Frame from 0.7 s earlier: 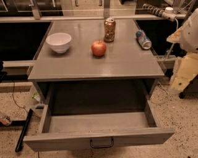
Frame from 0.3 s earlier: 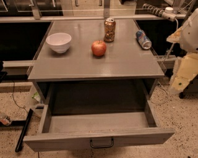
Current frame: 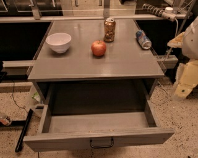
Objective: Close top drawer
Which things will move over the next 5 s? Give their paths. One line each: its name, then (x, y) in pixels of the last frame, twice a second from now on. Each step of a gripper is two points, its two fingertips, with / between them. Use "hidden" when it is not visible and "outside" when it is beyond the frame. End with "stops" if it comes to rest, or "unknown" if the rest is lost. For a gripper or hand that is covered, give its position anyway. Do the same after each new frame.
robot gripper: (168, 44)/(174, 98) (163, 66)/(173, 118) (161, 96)/(167, 127) (158, 122)/(160, 129) (156, 125)/(158, 130) (153, 128)/(154, 132) (144, 134)/(145, 138) (136, 137)/(137, 141) (135, 137)/(135, 141) (134, 137)/(134, 141) (134, 131)/(137, 150)

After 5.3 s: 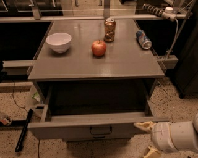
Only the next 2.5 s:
gray top drawer: (98, 110) (97, 103) (97, 100) (97, 99) (97, 98) (97, 96)
robot gripper: (134, 124)/(141, 157) (128, 116)/(128, 139) (125, 113)/(124, 126) (124, 111)/(123, 122) (125, 104)/(124, 133) (127, 99)/(124, 136)

